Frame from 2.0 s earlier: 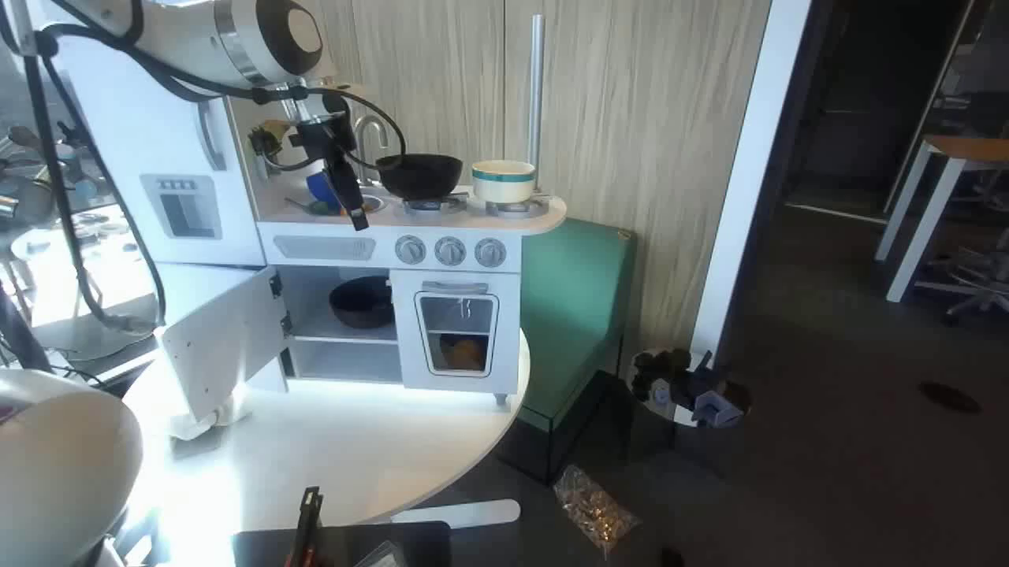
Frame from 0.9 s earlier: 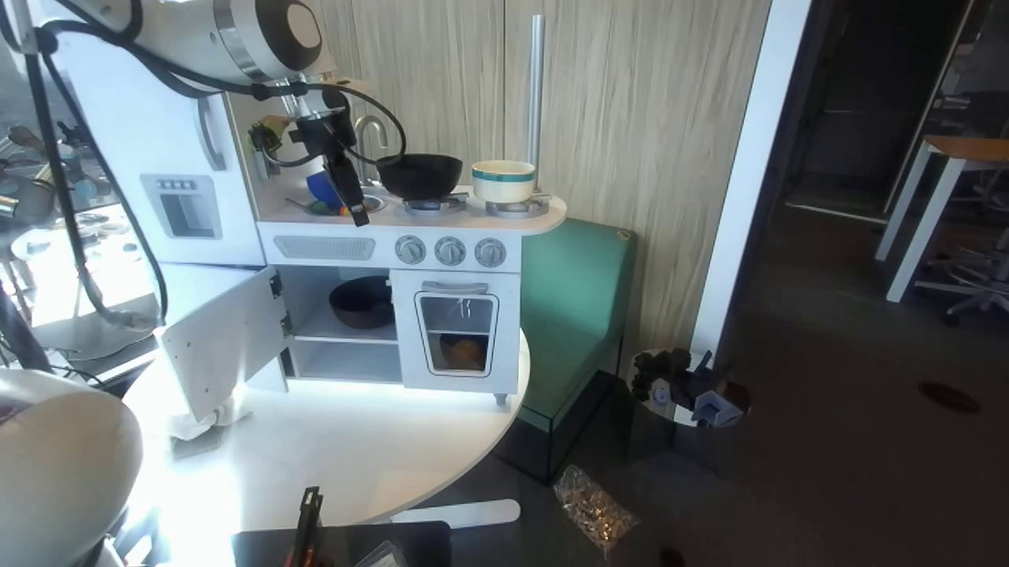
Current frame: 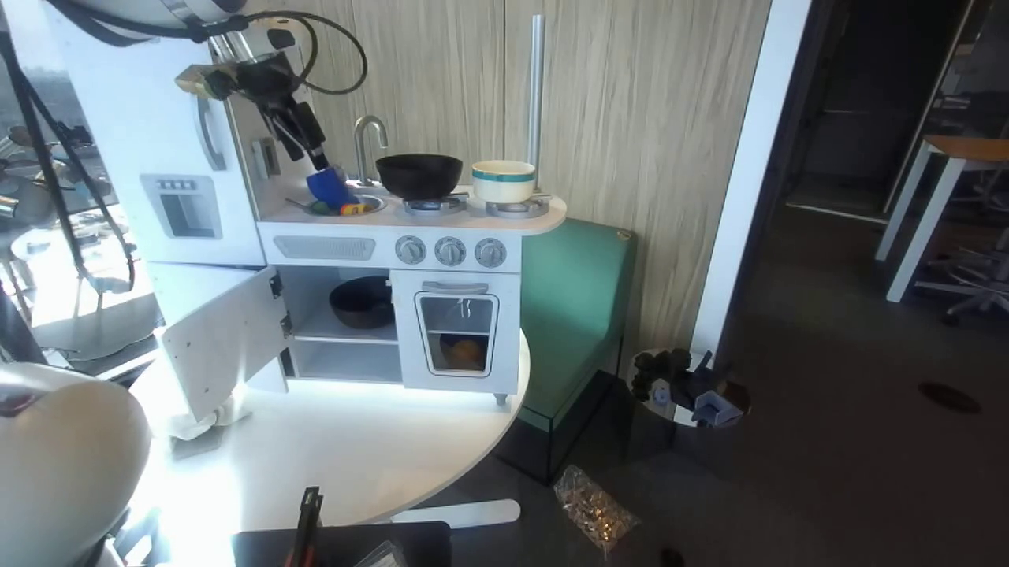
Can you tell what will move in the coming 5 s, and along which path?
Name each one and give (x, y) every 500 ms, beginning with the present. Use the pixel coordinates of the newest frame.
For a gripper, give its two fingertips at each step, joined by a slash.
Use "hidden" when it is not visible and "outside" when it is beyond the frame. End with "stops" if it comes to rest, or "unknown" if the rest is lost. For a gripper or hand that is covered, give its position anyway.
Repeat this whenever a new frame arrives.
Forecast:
tall white toy fridge door with dispenser: (164, 120) (164, 120) (164, 120) (164, 120) (164, 120) (162, 120) (150, 122) (128, 128) (94, 137) (61, 143) (46, 145)
gripper: (324, 168)/(300, 160) (268, 121)/(237, 121) (281, 84)/(235, 87) (292, 85)/(247, 88) (304, 46)/(257, 49) (273, 52)/(218, 41) (251, 49)/(188, 34) (219, 48)/(149, 31) (158, 44)/(77, 33) (97, 25)/(8, 24) (100, 16)/(5, 15)

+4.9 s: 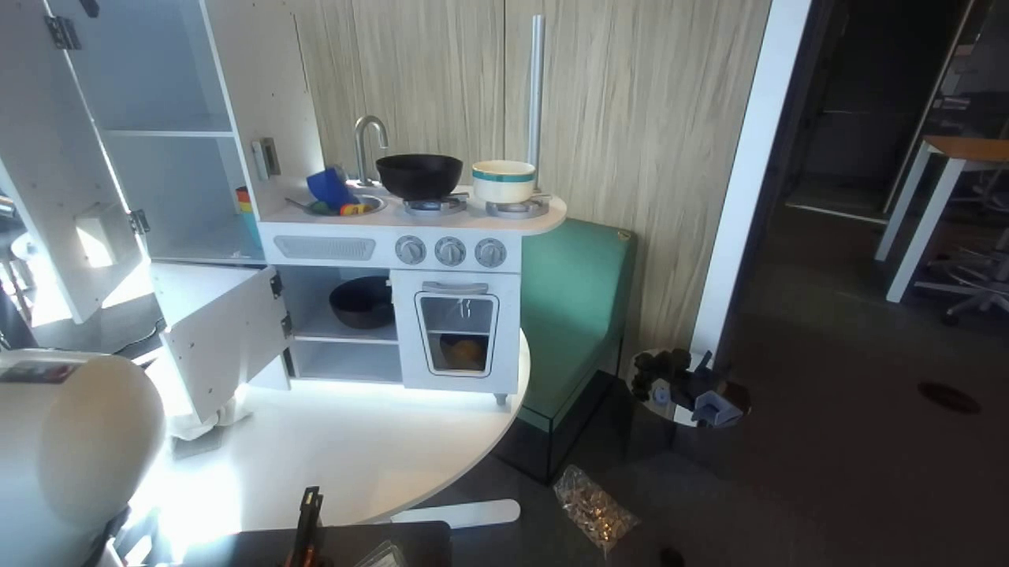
gripper: (95, 13)/(0, 12) (118, 34)/(29, 39) (112, 41)/(25, 45) (2, 62)/outside outside outside outside (2, 211)/outside (40, 252)/outside (131, 255)/(51, 270) (148, 263)/(71, 279)

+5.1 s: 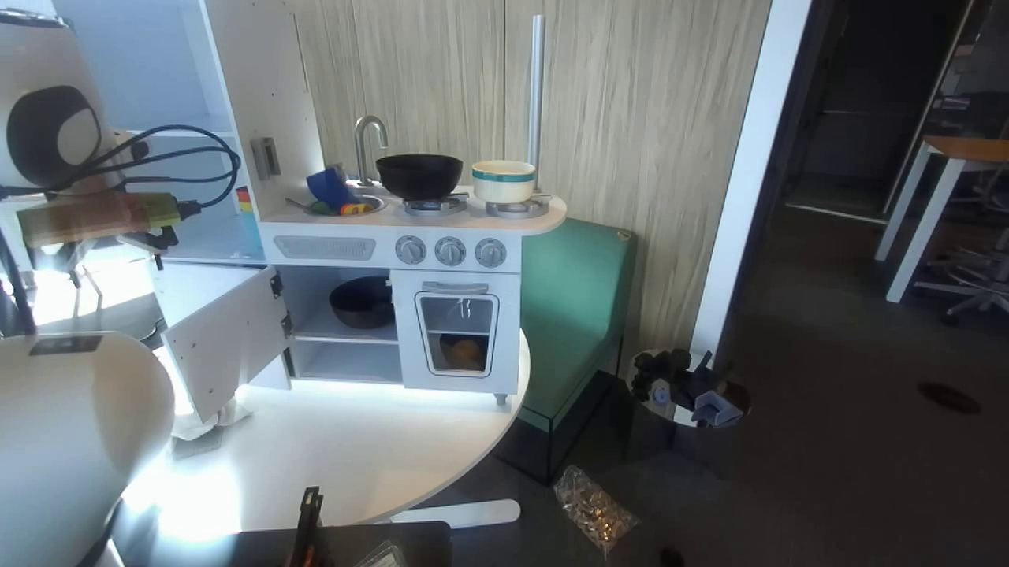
white cabinet door: (225, 342) (225, 342) (225, 342) (228, 343) (249, 341) (280, 338) (290, 337) stops
gripper: (155, 267)/(80, 283) (226, 264)/(171, 289) (207, 260)/(155, 284) (222, 285)/(167, 304) (252, 305)/(197, 320) (251, 295)/(199, 315) (243, 263)/(197, 289) (245, 255)/(206, 283) (250, 262)/(211, 289) (239, 265)/(199, 291) (236, 282)/(192, 308)

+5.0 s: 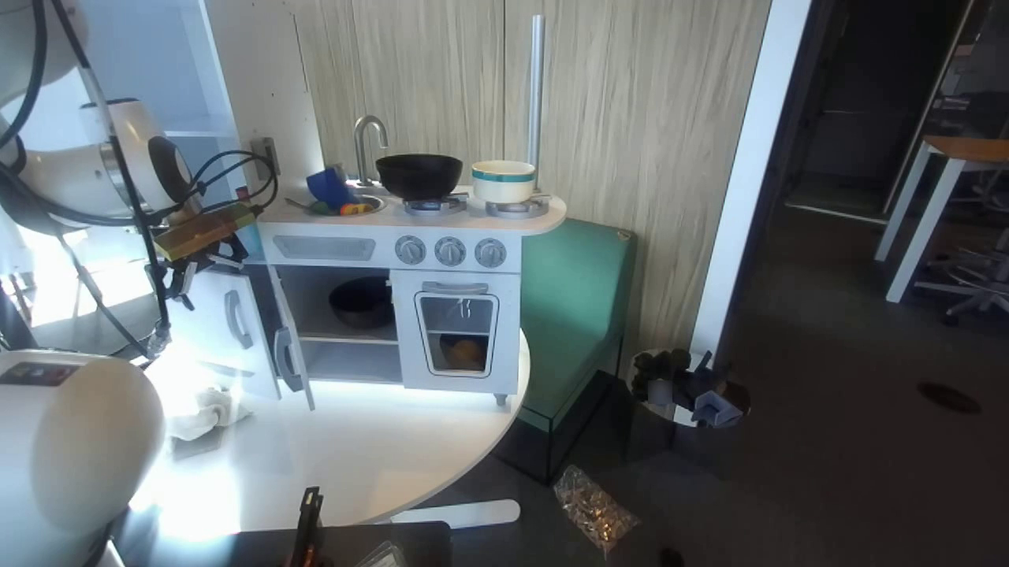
short white toy freezer door: (214, 332) (166, 354) (126, 346) stops
gripper: (236, 282)/(192, 308) (149, 284)/(86, 301) (141, 262)/(75, 277) (166, 216)/(106, 237) (202, 165)/(143, 190) (206, 171)/(145, 198) (211, 193)/(154, 223) (222, 197)/(168, 228) (288, 183)/(244, 218) (316, 172)/(280, 205) (359, 173)/(324, 203)

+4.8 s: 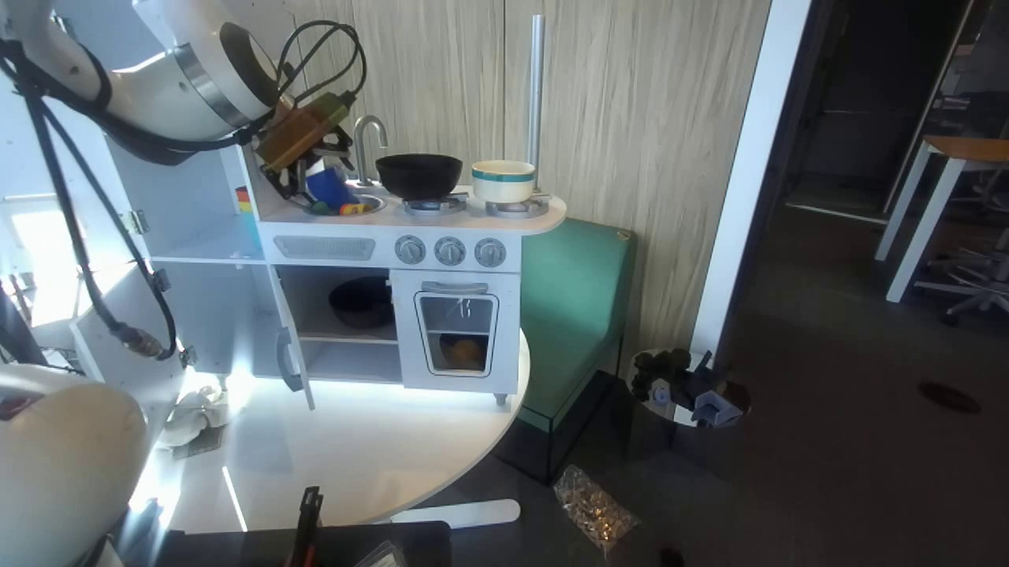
yellow toy bottle with red label: (353, 208) (353, 208) (353, 208) (353, 208) (354, 208) (354, 203) (329, 185) (260, 188) (186, 179) (147, 137) (151, 101)
gripper: (347, 170)/(312, 202) (360, 183)/(325, 210) (371, 181)/(339, 207) (375, 195)/(347, 220) (371, 203)/(351, 221) (366, 206)/(353, 217) (340, 180)/(325, 191) (281, 177)/(258, 189) (181, 183)/(156, 197) (163, 128)/(144, 146) (150, 75)/(135, 95)

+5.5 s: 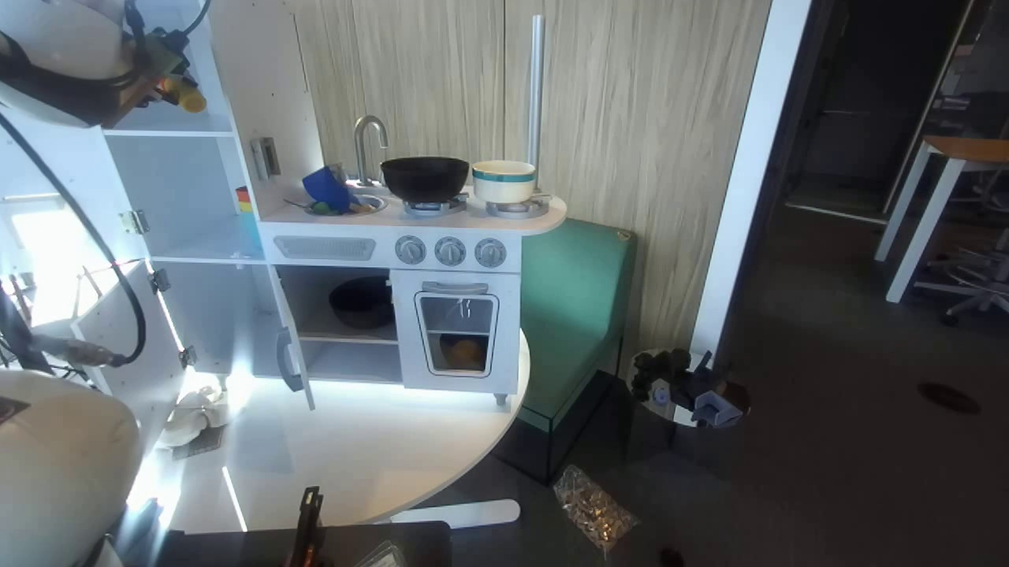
yellow toy bottle with red label: (183, 95) (177, 112) stops
gripper: (188, 82)/(171, 99) (180, 102)/(162, 116) (192, 101)/(174, 114) (208, 99)/(172, 123) (197, 88)/(158, 114) (180, 66)/(140, 95) (180, 106)/(138, 135) (130, 82)/(84, 115) (142, 52)/(92, 88) (231, 92)/(180, 119) (307, 125)/(258, 143)

